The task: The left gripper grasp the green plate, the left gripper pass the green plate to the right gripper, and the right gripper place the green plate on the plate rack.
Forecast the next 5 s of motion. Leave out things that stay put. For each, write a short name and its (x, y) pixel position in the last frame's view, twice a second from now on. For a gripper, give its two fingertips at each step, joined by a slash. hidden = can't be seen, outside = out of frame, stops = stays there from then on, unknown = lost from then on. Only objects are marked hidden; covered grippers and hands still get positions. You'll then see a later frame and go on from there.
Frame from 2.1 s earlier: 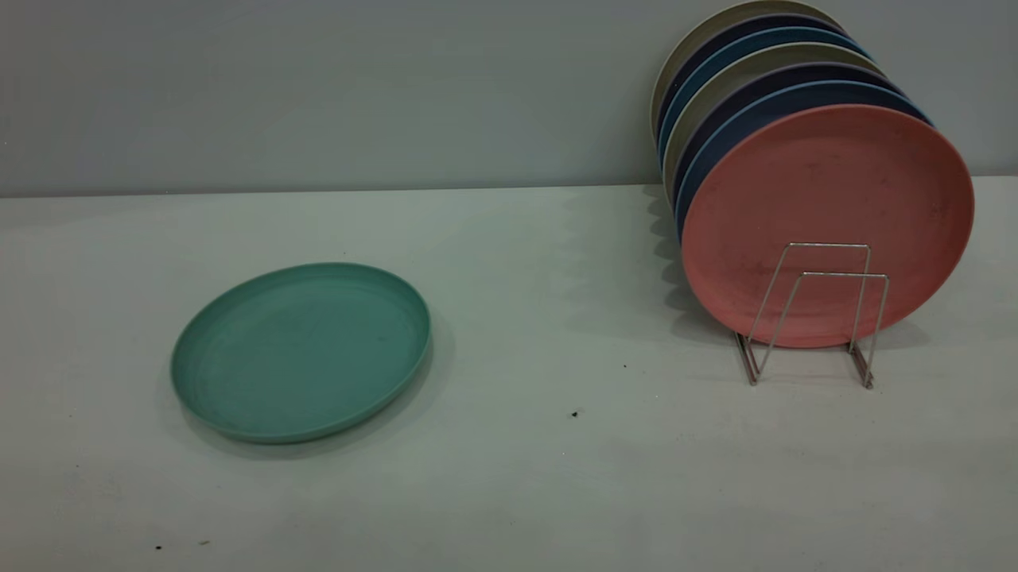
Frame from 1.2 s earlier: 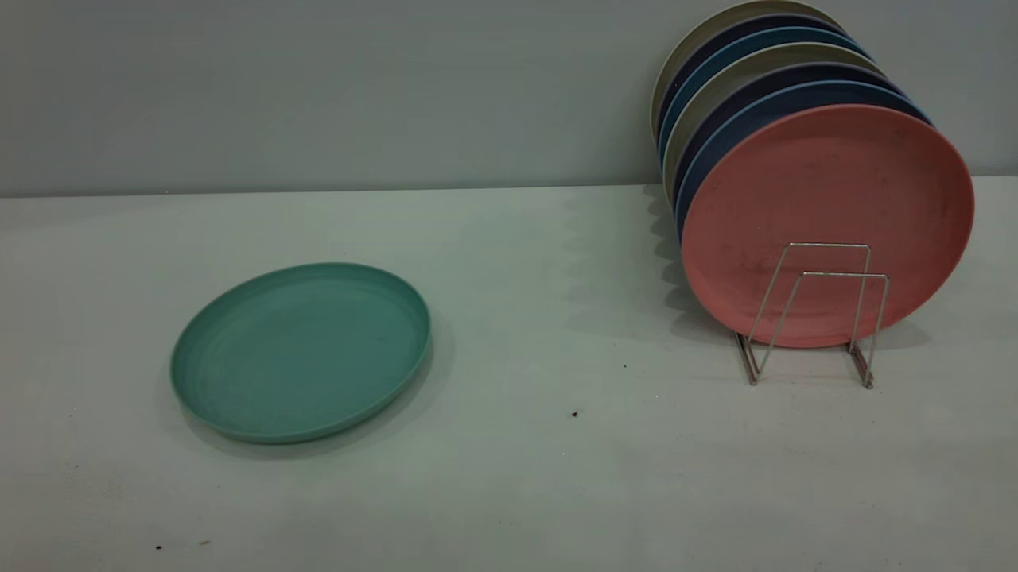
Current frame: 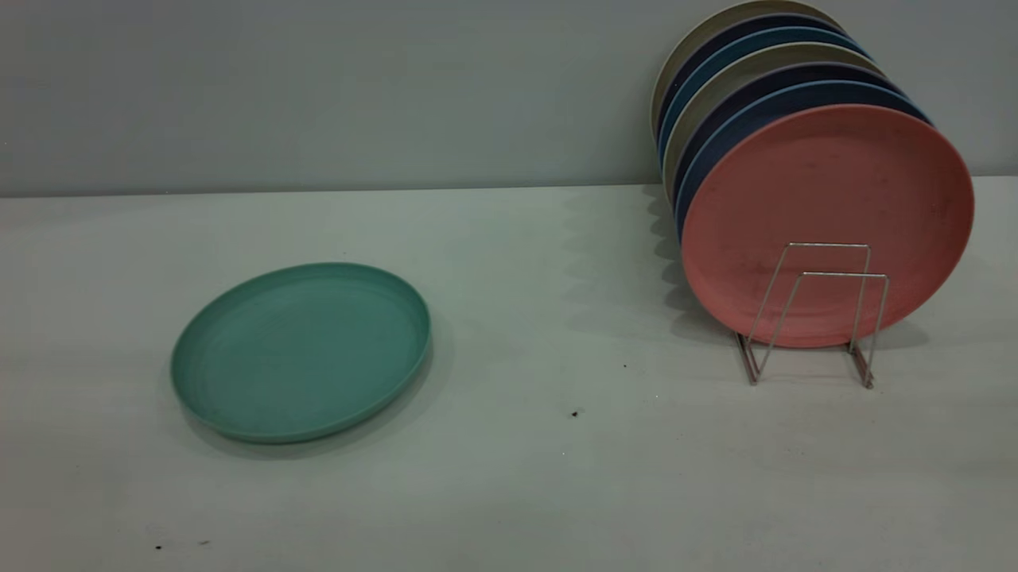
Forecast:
green plate: (301, 351) (301, 351) (301, 351) (301, 351) (301, 351) (309, 340) (316, 257) (471, 248) (554, 261) (638, 274) (678, 284)
robot's left gripper: outside (17, 262)/(80, 237) (114, 350)/(162, 316) (153, 410)/(196, 376) (184, 405)/(217, 374) (195, 382)/(198, 379) (205, 274)/(206, 274) (348, 240)/(349, 240) (435, 247)/(436, 247) (502, 262)/(503, 261) (522, 254)/(523, 253)
robot's right gripper: outside outside outside outside outside outside (988, 154)/outside (829, 201)/(875, 222) (787, 211)/(825, 235) (785, 209)/(818, 233) (804, 233)/(812, 238)

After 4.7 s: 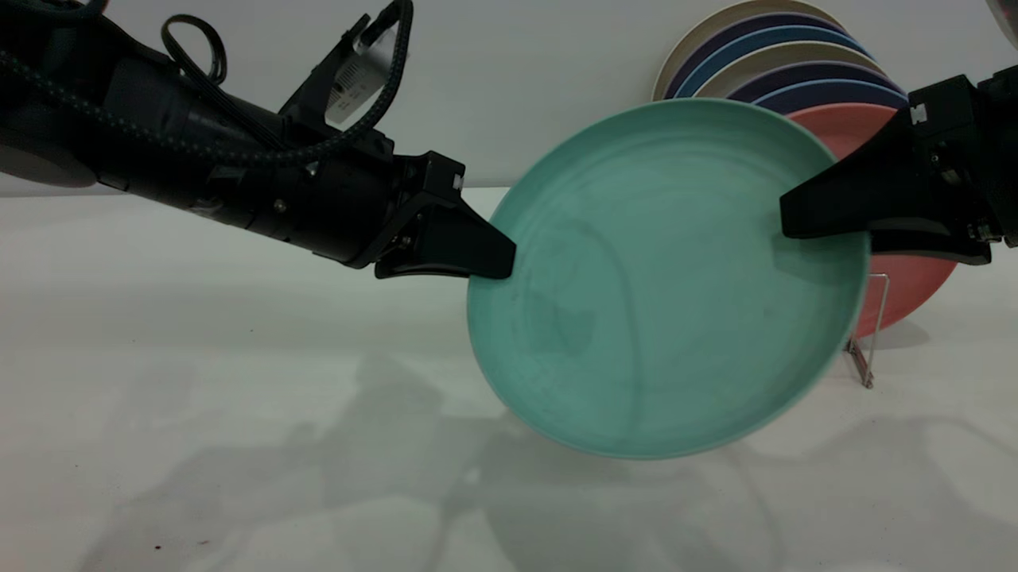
green plate: (668, 278) (683, 288) (698, 298) (752, 276) (855, 214) (905, 167) (886, 139) (869, 126) (855, 173) (842, 221) (836, 250)
robot's left gripper: (508, 260)/(509, 259) (529, 249)/(533, 247) (515, 272)/(546, 245) (319, 310)/(357, 286) (249, 369)/(299, 350) (184, 415)/(243, 403) (179, 417)/(239, 406) stops
robot's right gripper: (790, 217)/(815, 235) (815, 242)/(820, 245) (817, 255)/(822, 257) (830, 259)/(835, 261) (928, 184)/(929, 180) (939, 0)/outside outside (881, 2)/outside (862, 62)/(861, 55) (852, 103)/(850, 89) (867, 148)/(865, 118)

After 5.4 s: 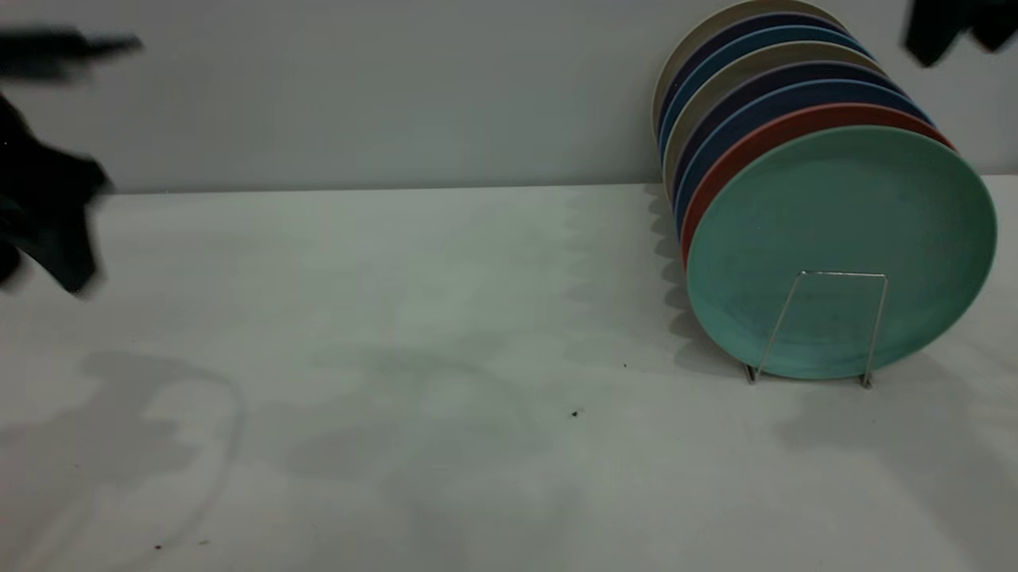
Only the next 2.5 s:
robot's left gripper: (18, 265)/(90, 272) outside outside outside outside outside
robot's right gripper: (932, 52)/(991, 40) outside outside outside outside outside

